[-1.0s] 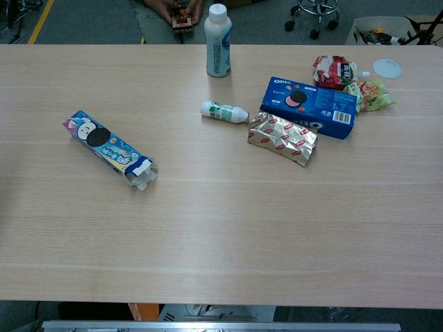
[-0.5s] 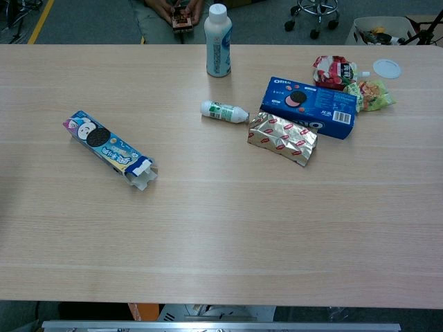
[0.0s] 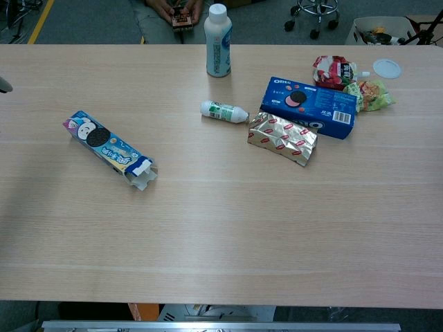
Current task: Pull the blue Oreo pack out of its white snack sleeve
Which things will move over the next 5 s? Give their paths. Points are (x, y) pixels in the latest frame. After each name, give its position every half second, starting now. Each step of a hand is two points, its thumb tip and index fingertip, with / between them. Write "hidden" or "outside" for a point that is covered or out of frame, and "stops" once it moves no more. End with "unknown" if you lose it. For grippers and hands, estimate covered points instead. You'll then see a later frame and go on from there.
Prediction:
light blue Oreo box sleeve: (110, 149) (110, 149) (110, 149) (109, 150) (106, 152) (107, 150) (99, 140) (92, 135) (102, 129) (115, 126) (119, 121)
dark blue Oreo pack: hidden hidden hidden hidden hidden hidden hidden hidden (150, 161) (166, 160) (170, 161)
five-fingered robot hand: (0, 143)/(12, 89) (49, 143)/(79, 98) (69, 149)/(107, 116) (73, 150)/(110, 124) (67, 149)/(97, 128) (66, 149)/(94, 128) (60, 138)/(86, 116) (47, 127)/(75, 106) (53, 122)/(81, 99) (66, 119)/(93, 96) (71, 114)/(97, 91)

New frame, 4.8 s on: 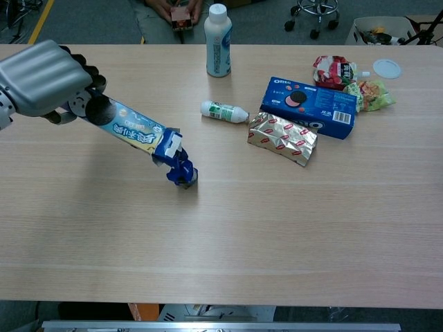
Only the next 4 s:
light blue Oreo box sleeve: (123, 123) (113, 118) (99, 110) (78, 101) (71, 112) (66, 116) (55, 120) (56, 138) (78, 151)
dark blue Oreo pack: (172, 160) (167, 162) (163, 164) stops
five-fingered robot hand: (75, 117)/(101, 93) (65, 110)/(91, 87) (52, 103)/(78, 80) (34, 105)/(55, 76) (30, 122)/(49, 93) (30, 126)/(50, 86) (19, 128)/(38, 77) (12, 147)/(33, 93) (26, 162)/(57, 107)

